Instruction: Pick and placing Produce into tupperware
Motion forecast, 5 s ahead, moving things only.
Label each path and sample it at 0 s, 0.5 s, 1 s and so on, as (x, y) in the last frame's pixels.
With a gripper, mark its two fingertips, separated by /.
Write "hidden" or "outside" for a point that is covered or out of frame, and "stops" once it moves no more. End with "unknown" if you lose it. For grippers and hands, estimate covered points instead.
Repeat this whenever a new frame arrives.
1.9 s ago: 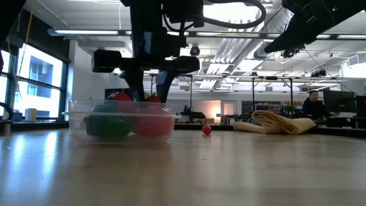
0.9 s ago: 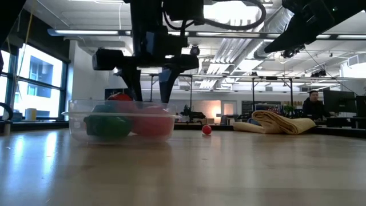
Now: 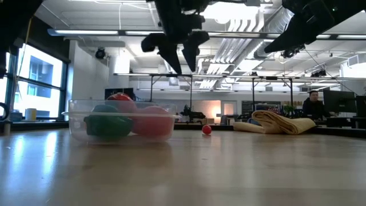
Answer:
robot's left gripper: (192, 71)/(180, 74) (203, 87)/(192, 91) (205, 111)/(190, 115) (210, 109)/(198, 113) (217, 76)/(210, 77) (197, 65)/(194, 64) (181, 30)/(179, 29) (154, 22)/(153, 22) (129, 36)/(128, 36) (124, 45)/(121, 45) (121, 52)/(118, 52)

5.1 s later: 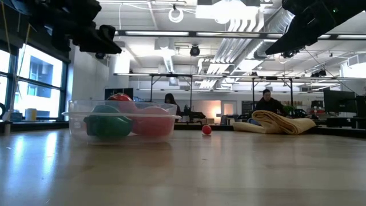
robot's right gripper: (265, 54)/(265, 54) (265, 54)/(265, 54) (265, 54)/(265, 54) (251, 17)/(251, 17) (241, 21)/(242, 26) (212, 50)/(218, 56) (208, 107)/(215, 108) (205, 114)/(213, 115) (201, 118)/(210, 118) (202, 129)/(211, 129) (202, 130)/(211, 131)

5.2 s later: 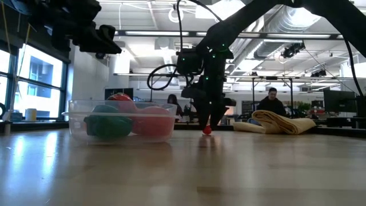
small round red fruit: (206, 130) (209, 130) (209, 130) (209, 130) (205, 110) (201, 85) (174, 79) (156, 87) (152, 109) hidden hidden
robot's right gripper: (202, 130)/(211, 131) (203, 134)/(211, 135) (203, 134)/(210, 134) (204, 134)/(210, 134) (205, 133)/(209, 133) (199, 90)/(202, 92) (170, 55)/(172, 60) (149, 86)/(151, 89) (149, 105)/(151, 107) (149, 105)/(151, 107) (152, 91)/(154, 94)

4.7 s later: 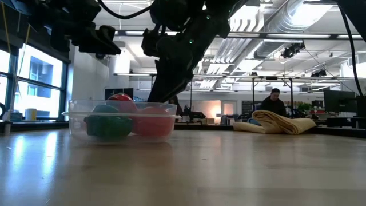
robot's left gripper: (120, 53)/(117, 54) (120, 53)/(117, 54) (120, 53)/(117, 54) (122, 54)/(119, 54) (121, 5)/(118, 4) outside outside (93, 24)/(91, 23) (100, 53)/(99, 53) (98, 63)/(97, 64) (98, 63)/(97, 64)
robot's right gripper: (148, 105)/(151, 107) (161, 47)/(162, 52) outside outside outside outside outside outside (290, 28)/(290, 28) (288, 51)/(288, 51) (288, 51)/(288, 51)

